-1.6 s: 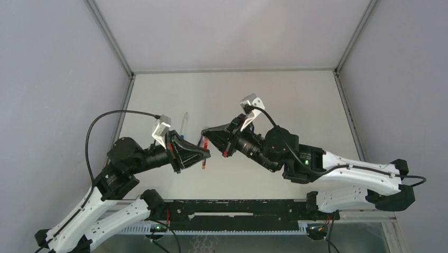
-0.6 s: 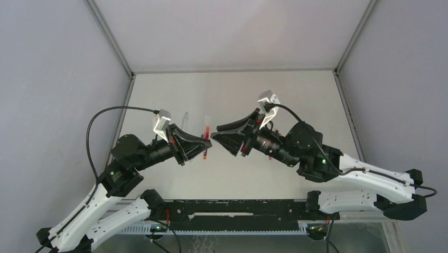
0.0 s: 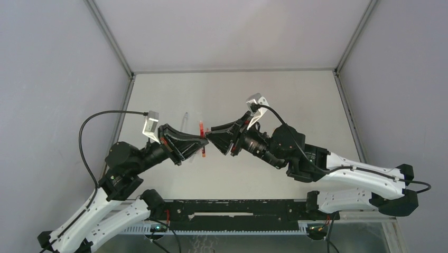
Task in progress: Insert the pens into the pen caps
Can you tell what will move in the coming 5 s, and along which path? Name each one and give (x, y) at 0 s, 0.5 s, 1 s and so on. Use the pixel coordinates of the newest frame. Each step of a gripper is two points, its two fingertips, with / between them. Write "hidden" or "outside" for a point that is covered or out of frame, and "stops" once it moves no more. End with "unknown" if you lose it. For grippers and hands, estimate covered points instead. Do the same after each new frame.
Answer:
red-orange pen with clear cap: (202, 137) (204, 137) (205, 137) (210, 136) (228, 138) (252, 145) (257, 150) stops
robot's left gripper: (208, 139)/(208, 139) (209, 138)/(209, 138) (212, 139)/(212, 139) (213, 141)/(213, 142) (208, 136)/(213, 145) (190, 143)/(207, 145) (184, 145)/(202, 146) (185, 149)/(203, 149) (187, 150)/(205, 150) (169, 137)/(187, 133) (174, 128)/(187, 127)
robot's right gripper: (206, 134)/(211, 129) (201, 136)/(205, 132) (202, 134)/(205, 130) (203, 133)/(203, 133) (232, 119)/(232, 119) (256, 142)/(256, 142) (258, 146)/(258, 146) (262, 149)/(262, 149) (261, 149)/(264, 148) (252, 136)/(257, 135) (250, 154)/(254, 153)

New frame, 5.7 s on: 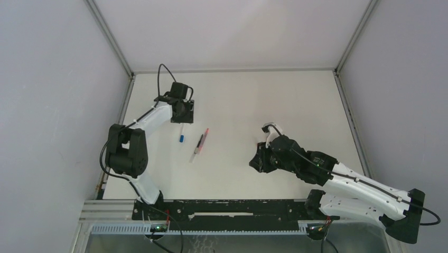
black pen: (198, 145) (198, 145) (198, 145) (198, 145) (197, 145) (196, 145) (200, 138) (210, 127) (218, 128) (226, 131) (228, 130)
clear pen cap: (193, 158) (193, 158) (193, 158) (193, 158) (192, 158) (191, 158) (197, 153) (209, 145) (220, 150) (225, 154) (225, 154)
robot's left gripper: (181, 122)/(191, 123) (200, 136)/(208, 137) (196, 140)/(203, 141) (193, 143)/(199, 144) (193, 145)/(199, 146) (198, 144)/(198, 144) (192, 134)/(192, 134) (210, 126)/(211, 126) (221, 128)/(221, 129) (226, 132)/(227, 133) (229, 131)/(231, 137)
robot's right gripper: (250, 163)/(254, 162) (250, 165)/(254, 163) (250, 165)/(254, 163) (249, 165)/(252, 164) (249, 165)/(252, 164) (249, 165)/(253, 164) (249, 162)/(253, 161) (234, 156)/(237, 153) (223, 151)/(227, 144) (222, 147)/(222, 146) (224, 145)/(224, 144)

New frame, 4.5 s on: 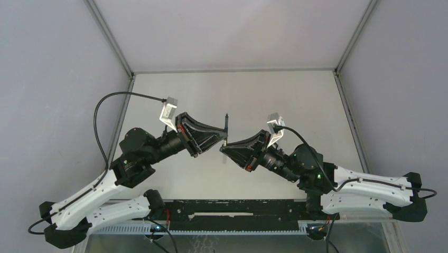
black pen: (226, 131) (228, 130) (228, 130) (227, 131) (222, 130) (218, 126) (214, 122) (210, 121) (205, 119) (202, 119) (208, 123)
clear pen cap: (225, 154) (225, 154) (225, 155) (224, 155) (221, 154) (217, 149) hidden hidden hidden (204, 143) (208, 146)
robot's left gripper: (227, 132)/(227, 133) (230, 132)/(232, 137) (232, 134)/(233, 137) (234, 136)/(234, 136) (225, 133)/(225, 133) (223, 128)/(223, 128) (216, 122)/(216, 122) (209, 119)/(209, 119) (207, 119)/(207, 119) (204, 119)/(204, 119) (212, 124)/(212, 124)
robot's right gripper: (222, 147)/(222, 146) (224, 145)/(224, 144) (223, 147)/(224, 146) (223, 149)/(225, 145) (221, 157)/(224, 149) (219, 155)/(222, 149) (222, 148)/(227, 144) (211, 150)/(215, 145) (208, 143)/(212, 140) (206, 148)/(209, 143) (205, 150)/(208, 146)

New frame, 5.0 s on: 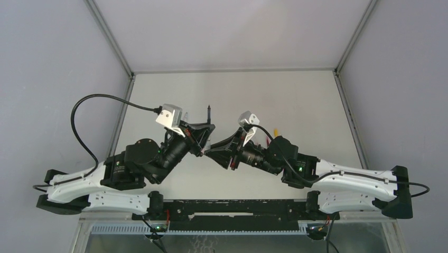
black pen: (209, 123) (213, 124) (216, 126) (216, 126) (214, 127) (210, 130) (203, 129) (181, 110) (202, 129) (223, 148) (230, 156)
clear pen cap: (209, 146) hidden hidden hidden hidden hidden (213, 166) (225, 180) (244, 147) (261, 115) (256, 119)
robot's left gripper: (212, 124)/(212, 124) (218, 127)/(218, 127) (218, 127)/(218, 127) (218, 127)/(218, 127) (216, 126)/(216, 126) (215, 131)/(215, 131) (204, 124)/(204, 124) (190, 112)/(190, 112) (214, 136)/(214, 136) (227, 150)/(227, 150) (231, 160)/(231, 160)
robot's right gripper: (206, 150)/(208, 146) (209, 147)/(212, 143) (209, 147)/(213, 143) (209, 148)/(213, 144) (210, 145)/(211, 145) (212, 150)/(212, 150) (207, 172)/(207, 172) (226, 171)/(226, 171) (252, 131)/(252, 131) (257, 116)/(257, 116) (254, 119)/(254, 119)

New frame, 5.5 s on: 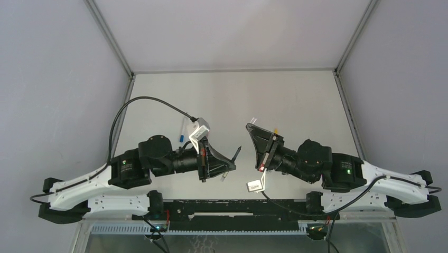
black pen: (232, 161) (235, 161) (237, 161) (238, 160) (238, 158) (238, 156) stops
clear pen cap: (251, 124) (250, 126) (250, 128) (250, 129) (250, 129) (250, 129) (249, 131) (250, 132) stops
robot's left gripper: (235, 165)/(235, 165) (237, 165)/(237, 165) (239, 164)/(239, 164) (241, 162)/(241, 162) (241, 160)/(241, 160) (242, 160)/(242, 160) (241, 158)/(241, 158) stops
robot's right gripper: (248, 126)/(248, 126) (247, 129)/(247, 129) (246, 131)/(246, 131) (247, 131)/(247, 131) (247, 132)/(247, 132) (247, 132)/(247, 132) (246, 133)/(246, 133) (246, 135)/(246, 135) (246, 135)/(246, 135) stops

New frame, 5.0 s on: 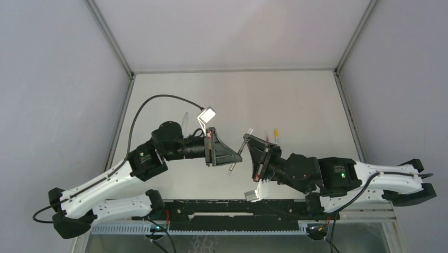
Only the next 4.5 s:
black pen: (239, 154) (237, 156) (235, 157) (234, 154) (234, 151) (234, 151) (228, 156) stops
clear pen cap: (248, 134) (247, 137) (245, 139) (245, 136) (245, 132) (247, 128) (252, 129) (243, 130) (239, 130) (239, 129)
robot's left gripper: (241, 157)/(241, 157) (239, 159)/(239, 159) (237, 160)/(237, 160) (237, 158)/(237, 158) (236, 154)/(236, 154) (236, 154)/(236, 154) (231, 160)/(231, 160) stops
robot's right gripper: (244, 138)/(244, 138) (242, 142)/(242, 142) (240, 144)/(240, 144) (241, 140)/(241, 140) (242, 133)/(242, 133) (245, 129)/(245, 129) (246, 132)/(246, 132) (240, 133)/(240, 133) (234, 132)/(234, 132) (236, 131)/(236, 131)

